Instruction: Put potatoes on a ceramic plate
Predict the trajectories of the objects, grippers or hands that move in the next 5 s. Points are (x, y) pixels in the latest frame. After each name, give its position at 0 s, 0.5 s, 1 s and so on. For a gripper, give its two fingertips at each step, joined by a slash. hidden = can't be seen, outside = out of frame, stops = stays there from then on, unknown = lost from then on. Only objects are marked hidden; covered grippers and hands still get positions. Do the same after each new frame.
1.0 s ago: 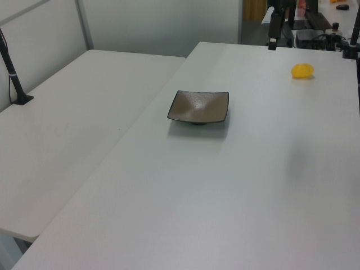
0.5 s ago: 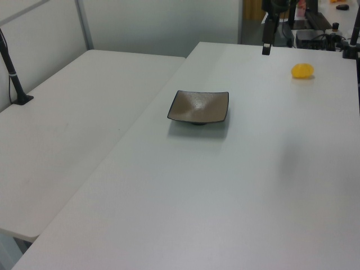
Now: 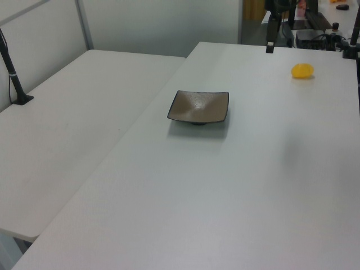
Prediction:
yellow potato: (303, 71) (303, 71) (303, 71) (303, 71) (303, 71) (303, 71) (303, 71) (304, 66) (307, 48) (305, 27) (289, 29)
gripper: (273, 43)/(270, 53) (285, 32)/(291, 42) (298, 27)/(303, 37) (299, 40)/(303, 50) (300, 50)/(304, 61) (302, 58)/(304, 70) (301, 66)/(304, 78) (303, 69)/(305, 77) (306, 50)/(309, 58) (305, 29)/(309, 35) (288, 33)/(290, 39)

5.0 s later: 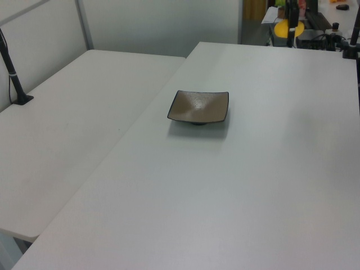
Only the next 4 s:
yellow potato: (289, 29) (253, 48) (221, 79) (206, 95) (198, 106) stops
gripper: (289, 32)/(290, 39) (252, 53)/(250, 60) (222, 83)/(218, 90) (206, 99)/(202, 106) (204, 98)/(197, 110) (203, 86)/(196, 98) (233, 52)/(227, 63) (278, 29)/(266, 38) (285, 38)/(274, 49)

